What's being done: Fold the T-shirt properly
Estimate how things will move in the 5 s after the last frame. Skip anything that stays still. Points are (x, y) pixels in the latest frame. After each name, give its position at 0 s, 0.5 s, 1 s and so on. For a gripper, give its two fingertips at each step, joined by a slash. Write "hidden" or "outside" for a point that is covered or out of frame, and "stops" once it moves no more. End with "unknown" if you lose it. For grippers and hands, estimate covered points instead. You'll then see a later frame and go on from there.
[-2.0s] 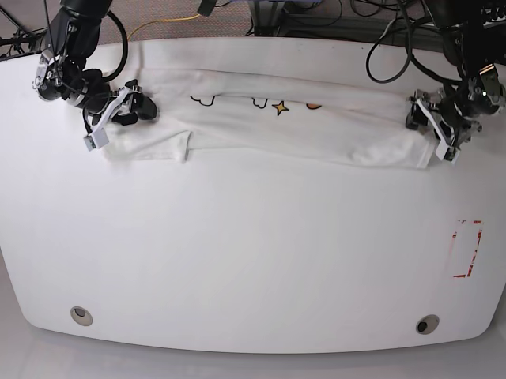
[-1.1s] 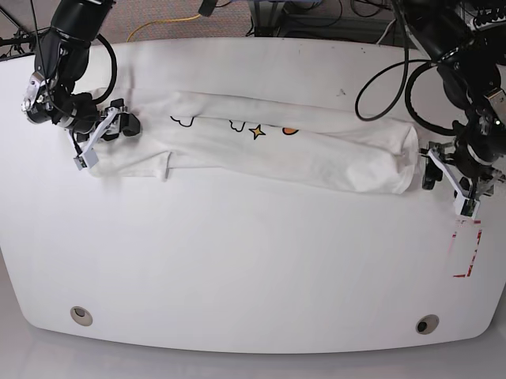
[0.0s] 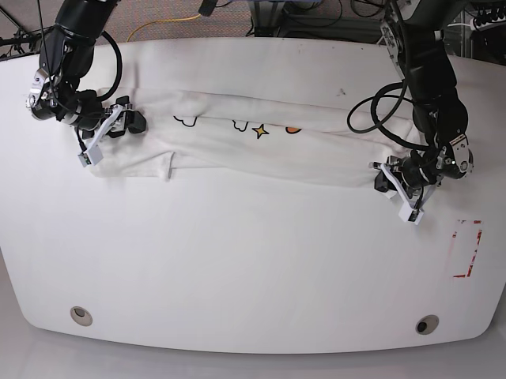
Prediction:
white T-shirt: (251, 141) (264, 150) (266, 145) (256, 133) (256, 133) (256, 133) (254, 133) (254, 133) (255, 133) (252, 134) (256, 137)
robot's left gripper: (384, 198)/(379, 197) (403, 229)/(400, 228) (412, 214)/(409, 213) (445, 187)/(418, 177) (491, 199)/(464, 194) (440, 189)/(413, 181) (432, 159)/(409, 151) (461, 167)/(436, 162) (453, 140)/(432, 139) (426, 144)/(406, 142) (421, 146)/(417, 146)
robot's right gripper: (141, 133)/(123, 136) (141, 133)/(124, 136) (142, 133)/(124, 135) (142, 133)/(124, 136) (142, 133)/(124, 136) (141, 133)/(124, 136) (122, 147)/(105, 147) (119, 150)/(102, 151) (127, 148)/(110, 150) stops

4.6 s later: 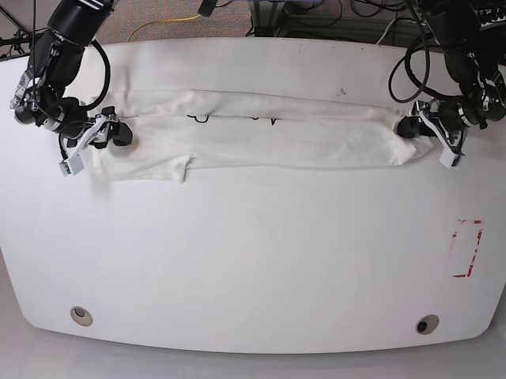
white T-shirt: (251, 134) (257, 138) (258, 141) (245, 140) (237, 139) (233, 140) (229, 138) (229, 138) (229, 138) (228, 138) (215, 140)
robot's left gripper: (419, 144)/(405, 142) (431, 156)/(427, 155) (407, 179)/(402, 177) (369, 172)/(364, 170) (339, 175)/(334, 172) (296, 168)/(291, 164) (284, 168)/(264, 142) (360, 187)/(341, 175) (351, 166)/(341, 160) (349, 164)/(339, 158) (335, 162)/(325, 157)
robot's right gripper: (127, 146)/(109, 148) (128, 145)/(111, 147) (137, 141)/(119, 144) (167, 126)/(150, 130) (158, 125)/(141, 126) (164, 126)/(147, 128) (164, 126)/(147, 129) (164, 136)/(146, 140) (120, 133)/(95, 129) (123, 130)/(105, 121) (137, 132)/(135, 132)

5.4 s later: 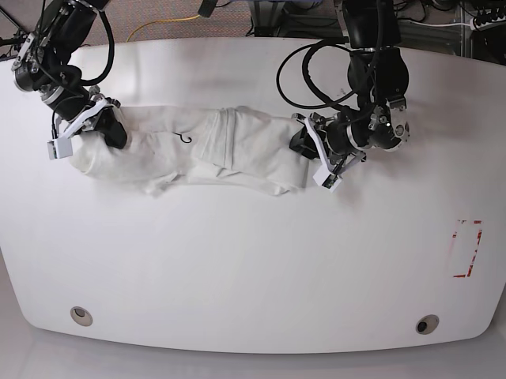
white T-shirt: (193, 148) (209, 152) (225, 156) (237, 163) (249, 163) (247, 162) (247, 162) (247, 162) (255, 153) (287, 155) (296, 156)
robot's left gripper: (307, 160)/(298, 155) (293, 156)/(283, 151) (287, 152)/(278, 147) (287, 150)/(278, 146) (296, 163)/(286, 157) (380, 173)/(369, 166) (317, 168)/(308, 159) (275, 154)/(266, 145) (306, 167)/(298, 158) (340, 207)/(332, 198) (325, 217)/(316, 208)
robot's right gripper: (119, 148)/(117, 148) (170, 157)/(167, 158) (222, 161)/(214, 163) (268, 165)/(258, 170) (271, 164)/(248, 180) (235, 160)/(211, 174) (187, 199)/(179, 200) (205, 207)/(195, 211) (211, 166)/(201, 171) (257, 145)/(246, 152) (279, 157)/(268, 165)

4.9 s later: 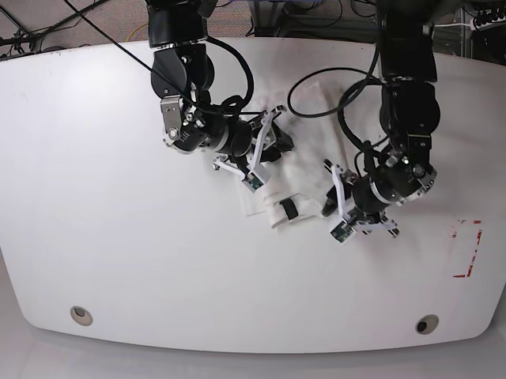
white T-shirt: (290, 155) (317, 161) (344, 167) (383, 165) (429, 157) (476, 150) stops
robot's left gripper: (336, 228)/(327, 219) (308, 196)/(287, 188) (311, 171)/(284, 167) (429, 173)/(406, 163) (492, 163)/(472, 152) (504, 208)/(479, 196) (401, 183)/(376, 177) (376, 68)/(352, 63) outside outside (359, 4)/(344, 2)
robot's right gripper: (287, 152)/(277, 159) (198, 166)/(187, 171) (172, 164)/(162, 168) (175, 165)/(164, 170) (175, 161)/(164, 166) (168, 170)/(156, 176) (145, 171)/(133, 176) (128, 73)/(116, 75) outside outside (181, 6)/(171, 5)

